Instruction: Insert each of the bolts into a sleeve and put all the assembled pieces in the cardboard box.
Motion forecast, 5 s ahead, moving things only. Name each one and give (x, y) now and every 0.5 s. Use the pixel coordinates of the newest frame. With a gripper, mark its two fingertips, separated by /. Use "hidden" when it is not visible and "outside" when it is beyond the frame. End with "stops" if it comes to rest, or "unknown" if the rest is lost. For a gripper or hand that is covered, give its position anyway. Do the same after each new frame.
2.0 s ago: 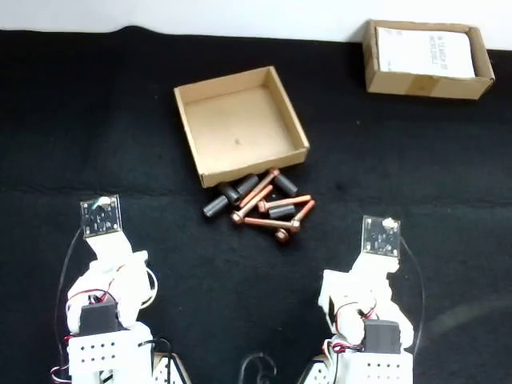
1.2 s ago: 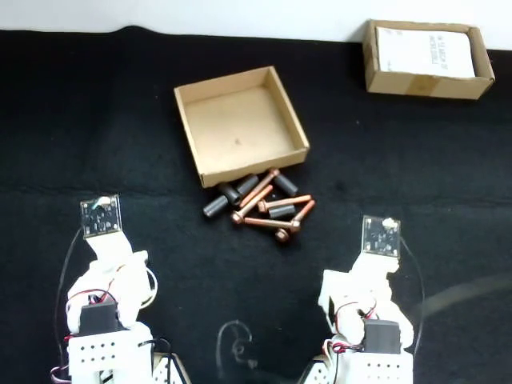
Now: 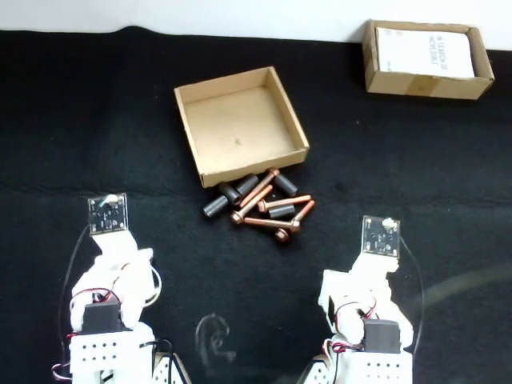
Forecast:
left gripper: (133, 258)/(126, 258) (98, 188)/(93, 189) (80, 125)/(74, 126) (107, 148)/(101, 149) (129, 216)/(122, 217) (129, 218)/(123, 220) (131, 206)/(125, 207) (149, 208)/(139, 210) (171, 204)/(147, 207) (173, 194)/(148, 203) (166, 197)/(146, 208)
right gripper: (342, 278)/(349, 278) (342, 278)/(349, 278) (342, 278)/(349, 278) (342, 278)/(349, 278) (342, 278)/(349, 278) (338, 263)/(344, 263) (333, 244)/(338, 244) (315, 223)/(321, 222) (332, 195)/(339, 193) (361, 190)/(373, 188) (322, 210)/(340, 204)

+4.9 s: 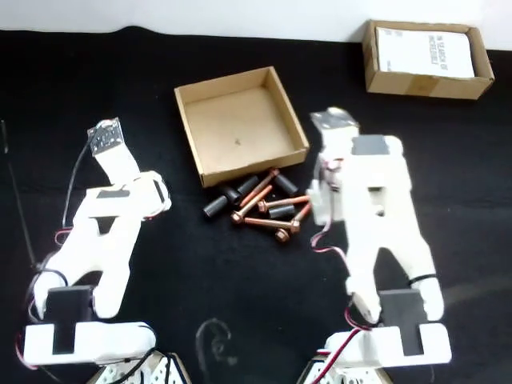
left gripper: (166, 197)/(146, 208) (166, 197)/(146, 208) (166, 197)/(146, 208) (166, 197)/(146, 208) (166, 197)/(146, 208) (166, 197)/(146, 208) (166, 198)/(146, 208) (168, 204)/(149, 210) (181, 220)/(172, 214) (194, 235)/(196, 218) (217, 242)/(218, 219)
right gripper: (328, 214)/(346, 208) (296, 198)/(315, 190) (263, 182)/(283, 172) (277, 191)/(295, 182) (276, 189)/(291, 180) (284, 181)/(296, 174) (314, 157)/(326, 151) (377, 170)/(391, 167) (396, 227)/(410, 227) (415, 285)/(429, 287) (423, 307)/(437, 309)

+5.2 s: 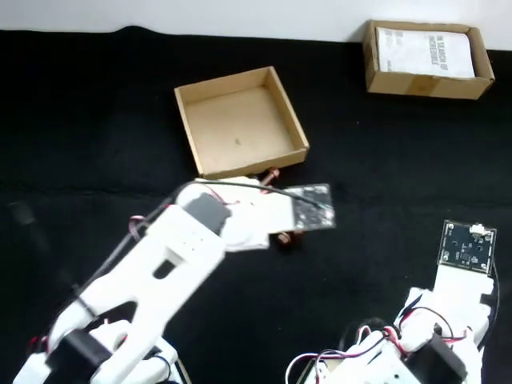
black sleeve: hidden hidden hidden hidden hidden hidden hidden (386, 230) (369, 214) (335, 214) (328, 207)
black sleeve: hidden hidden hidden hidden hidden hidden hidden hidden hidden (326, 107) (333, 135)
copper bolt: (275, 227) hidden (275, 227) (275, 227) hidden hidden hidden hidden hidden (319, 103) (331, 143)
left gripper: (230, 242)/(227, 218) (265, 245)/(266, 218) (262, 232)/(269, 209) (268, 230)/(274, 209) (277, 229)/(283, 209) (280, 214)/(283, 201) (275, 179)/(272, 165) (277, 162)/(270, 150) (306, 130)/(290, 125) (335, 102)/(316, 95) (342, 133)/(327, 124)
right gripper: (423, 306)/(437, 309) (429, 303)/(442, 306) (430, 302)/(444, 305) (430, 302)/(444, 305) (430, 302)/(444, 305) (428, 300)/(441, 302) (407, 278)/(423, 280) (369, 225)/(390, 227) (354, 205)/(375, 210) (320, 204)/(342, 209) (314, 197)/(335, 201)

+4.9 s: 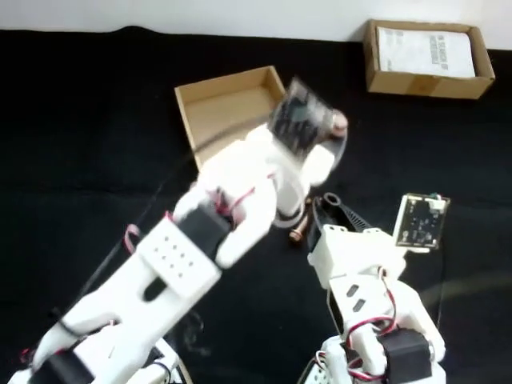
black sleeve: (330, 208) (319, 202) (304, 194) hidden hidden hidden hidden hidden hidden hidden hidden
black sleeve: (336, 133) (314, 139) (270, 120) (303, 137) (320, 143) (319, 144) (315, 144) (313, 146) (315, 144) (317, 142) (321, 139)
copper bolt: (334, 138) (312, 155) (258, 128) (288, 145) (305, 151) (304, 151) (301, 150) (300, 151) (301, 150) (302, 149) (306, 147)
left gripper: (345, 130)/(330, 122) (325, 135)/(308, 130) (279, 116)/(258, 114) (315, 136)/(292, 128) (332, 142)/(310, 133) (330, 143)/(309, 134) (326, 143)/(306, 134) (325, 145)/(304, 137) (327, 142)/(306, 134) (329, 140)/(307, 132) (332, 137)/(311, 130)
right gripper: (316, 198)/(338, 203) (305, 192)/(325, 194) (290, 187)/(312, 186) (285, 188)/(306, 187) (285, 191)/(306, 191) (285, 191)/(306, 191) (285, 190)/(306, 190) (287, 188)/(308, 188) stops

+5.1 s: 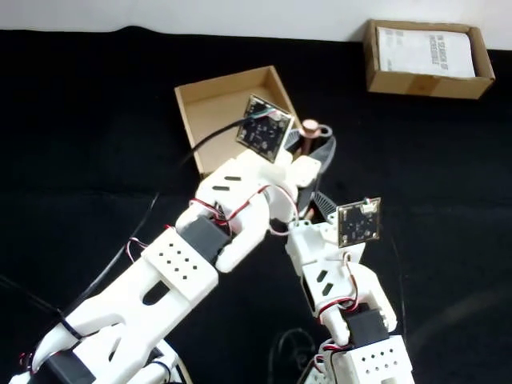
black sleeve: (322, 138) (323, 141) (319, 152) (332, 146) (349, 135) (353, 133) stops
copper bolt: (306, 146) (308, 148) (304, 159) hidden hidden hidden hidden (375, 154) (327, 142) (267, 128) (244, 128)
left gripper: (333, 137)/(312, 130) (334, 139)/(314, 131) (330, 151)/(310, 143) (342, 158)/(306, 142) (357, 163)/(303, 138) (325, 173)/(271, 152) (280, 185)/(232, 170) (236, 197)/(193, 188) (216, 201)/(176, 200) (202, 204)/(164, 209) (197, 205)/(159, 213)
right gripper: (289, 187)/(310, 187) (289, 187)/(310, 187) (289, 188)/(310, 188) (289, 188)/(310, 188) (289, 188)/(310, 188) (307, 175)/(330, 177) (330, 159)/(354, 163) (353, 143)/(378, 149) (313, 131)/(334, 134) (257, 119)/(274, 120) (236, 123)/(252, 121)

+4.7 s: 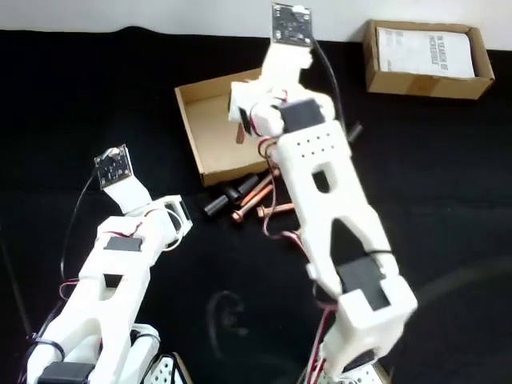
black sleeve: (353, 133) (353, 133) (353, 133) hidden hidden hidden hidden hidden hidden (322, 149) hidden
copper bolt: (242, 122) (245, 133) (247, 143) (247, 145) (246, 144) stops
right gripper: (235, 114)/(250, 114) (237, 129)/(253, 127) (239, 143)/(255, 140) (268, 141)/(286, 141) (304, 134)/(324, 139) (340, 128)/(362, 138) (345, 136)/(363, 146) (344, 138)/(361, 146) (350, 142)/(365, 149) (329, 146)/(343, 151) (313, 145)/(327, 149)

